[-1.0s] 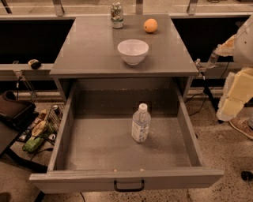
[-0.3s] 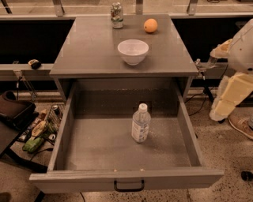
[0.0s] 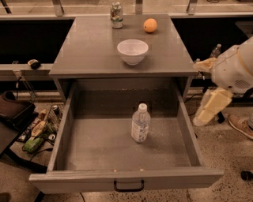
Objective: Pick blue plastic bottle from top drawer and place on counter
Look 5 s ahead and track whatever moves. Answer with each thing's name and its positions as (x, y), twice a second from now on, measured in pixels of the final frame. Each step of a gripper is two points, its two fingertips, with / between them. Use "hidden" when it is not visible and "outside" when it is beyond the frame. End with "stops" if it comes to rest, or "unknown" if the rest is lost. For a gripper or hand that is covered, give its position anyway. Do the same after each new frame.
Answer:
clear plastic bottle with blue label: (141, 124) (141, 124) (141, 124) (141, 124) (141, 124) (141, 123) (140, 121) (139, 121) (140, 123) (137, 123) (137, 120)
robot gripper with yellow fingers: (196, 123)/(195, 66) (178, 121)/(178, 71) (167, 125)/(169, 79) (164, 127)/(166, 84) (158, 131)/(160, 89) (149, 133)/(152, 95) (141, 131)/(145, 103) (136, 130)/(141, 109) (136, 133)/(142, 113) (134, 133)/(138, 112) (134, 130)/(138, 108)

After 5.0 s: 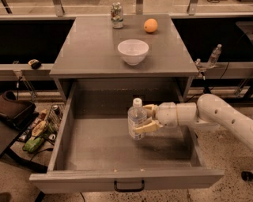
clear plastic bottle with blue label: (137, 120) (130, 97) (118, 69) (103, 41) (95, 24) (95, 25) (95, 26) (95, 26) stops
robot gripper with yellow fingers: (134, 130)/(138, 108) (127, 108)/(133, 84) (114, 80)/(122, 59) (96, 50)/(107, 32) (86, 32)/(98, 17) (85, 31)/(98, 19) (86, 31)/(99, 21) (86, 31)/(99, 21) (87, 31)/(100, 21) (86, 35)/(103, 20) (97, 38)/(117, 18)

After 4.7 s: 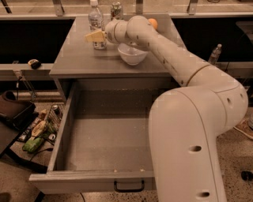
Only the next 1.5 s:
robot gripper with yellow fingers: (85, 38)/(105, 19) (103, 38)/(123, 17) (131, 42)/(151, 17) (153, 47)/(174, 17)

